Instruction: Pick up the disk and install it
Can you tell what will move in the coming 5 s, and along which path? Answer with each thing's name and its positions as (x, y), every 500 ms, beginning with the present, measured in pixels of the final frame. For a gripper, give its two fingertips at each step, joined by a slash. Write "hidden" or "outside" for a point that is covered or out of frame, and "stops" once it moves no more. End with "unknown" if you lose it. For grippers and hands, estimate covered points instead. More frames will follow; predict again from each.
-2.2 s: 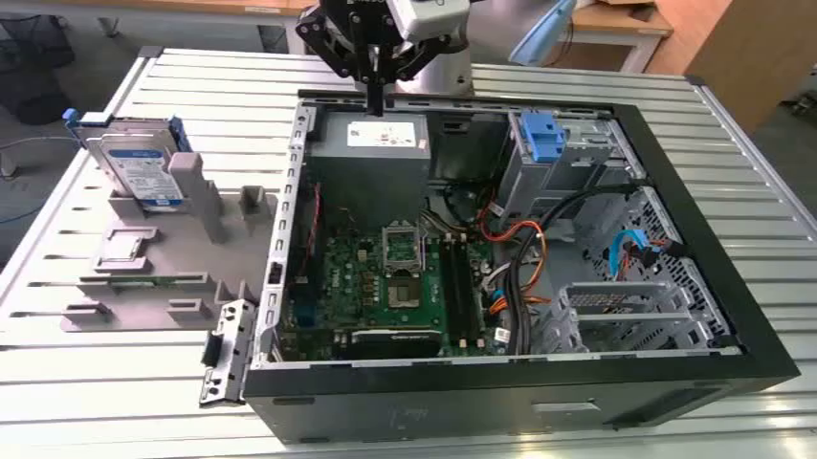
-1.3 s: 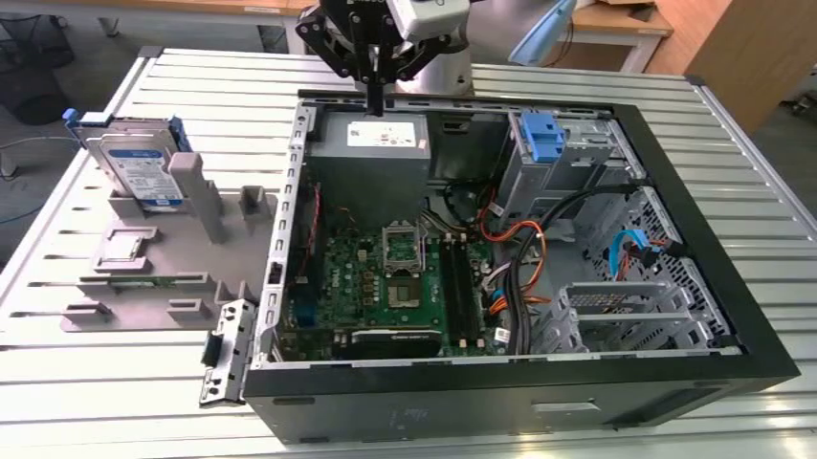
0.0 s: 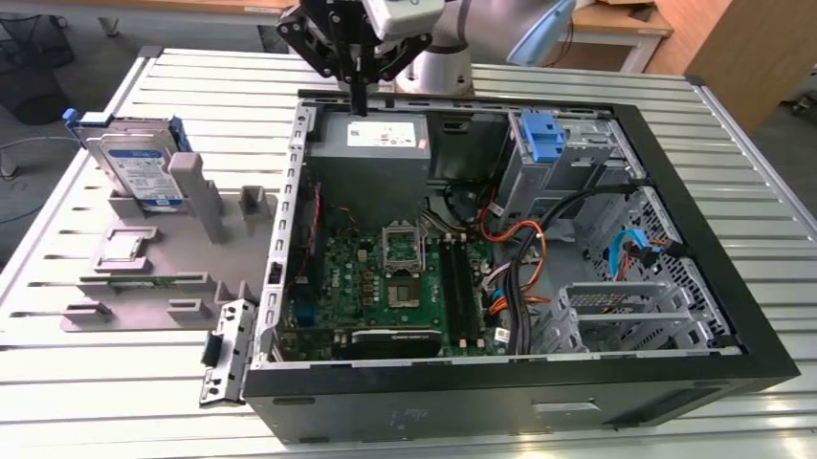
gripper: (358, 117)/(358, 117) (350, 117)/(349, 117) (341, 117)/(341, 117) (331, 118)/(331, 118) (322, 117)/(322, 117) (314, 117)/(314, 117) (305, 117)/(305, 117) (294, 117)/(294, 117) (291, 117)/(291, 117) (287, 118)/(287, 118) (283, 118)/(282, 118)

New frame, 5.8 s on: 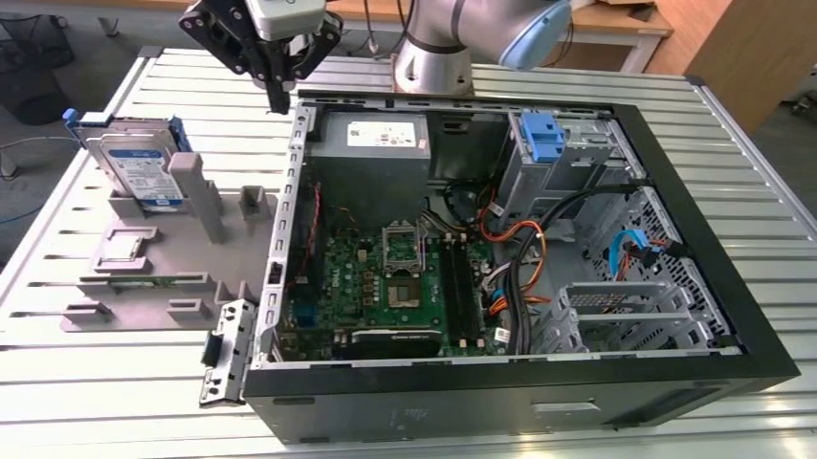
gripper: (280, 118)/(280, 118) (272, 118)/(272, 118) (262, 119)/(262, 119) (251, 119)/(251, 119) (239, 119)/(239, 119) (228, 119)/(227, 119) (216, 120)/(216, 120) (204, 120)/(204, 120) (191, 120)/(191, 120) (178, 120)/(178, 120) (165, 121)/(165, 121)

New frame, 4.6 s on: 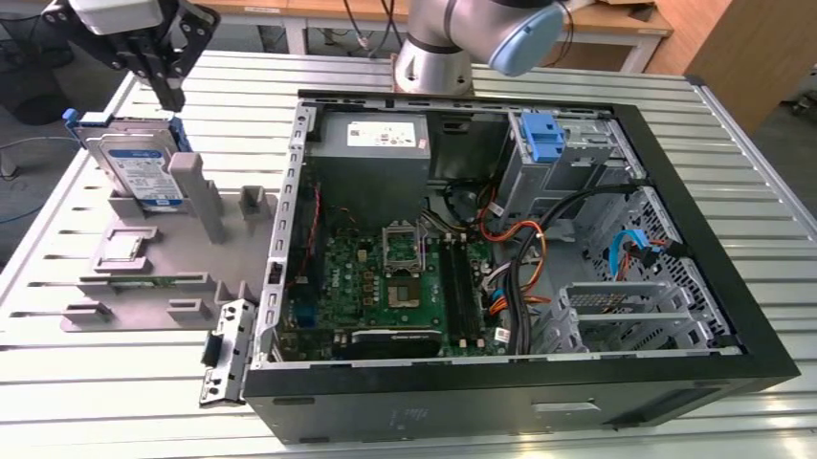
gripper: (175, 120)/(175, 120) (162, 121)/(162, 121) (150, 122)/(149, 121) (140, 124)/(140, 124) (135, 126)/(135, 126) (135, 126)/(135, 126) (134, 126)/(134, 126) (134, 126)/(134, 126) (133, 126)/(133, 126) (129, 127)/(129, 127) (126, 128)/(126, 128)

